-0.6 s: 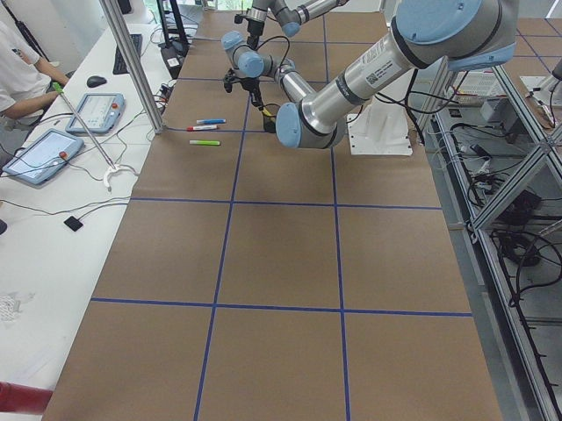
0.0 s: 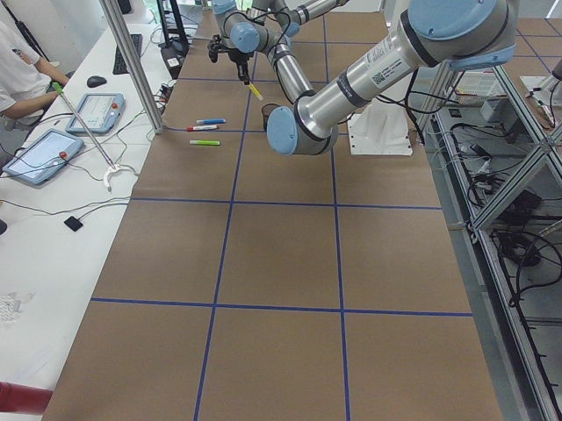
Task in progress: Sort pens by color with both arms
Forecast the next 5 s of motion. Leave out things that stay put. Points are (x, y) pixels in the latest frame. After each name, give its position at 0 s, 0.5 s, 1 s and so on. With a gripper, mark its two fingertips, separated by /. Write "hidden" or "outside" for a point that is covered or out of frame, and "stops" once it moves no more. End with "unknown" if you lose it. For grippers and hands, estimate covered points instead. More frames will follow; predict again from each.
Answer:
yellow marker pen: (255, 90) (229, 107) (203, 123) (185, 139) (191, 152) (196, 150) stops
robot's left gripper: (248, 86)/(248, 83) (223, 93)/(224, 90) (192, 114)/(192, 110) (189, 139)/(189, 135) (192, 148)/(191, 142) (216, 146)/(217, 128) (232, 168)/(237, 149) (235, 231)/(247, 211) (247, 243)/(256, 219) stops
robot's right gripper: (247, 62)/(251, 59) (246, 62)/(250, 59) (245, 61)/(249, 59) (245, 61)/(249, 58) (245, 61)/(249, 58) (246, 61)/(250, 58) (248, 49)/(251, 44) (254, 29)/(255, 24) (261, 23)/(260, 16) stops

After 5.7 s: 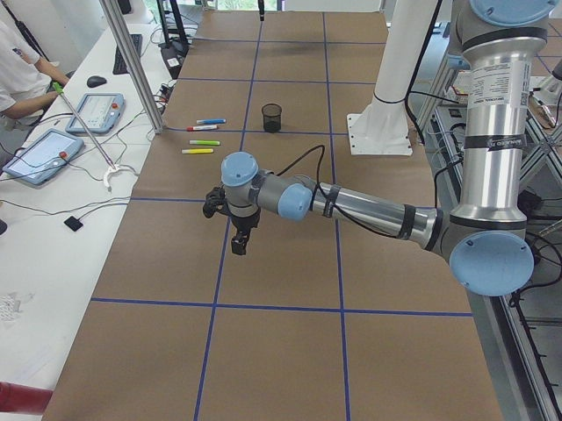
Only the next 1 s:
robot's left gripper: (243, 252)/(254, 228) (235, 282)/(247, 256) (231, 278)/(241, 251)
robot's right gripper: (263, 24)/(262, 17) (269, 15)/(267, 8) (273, 15)/(271, 8)

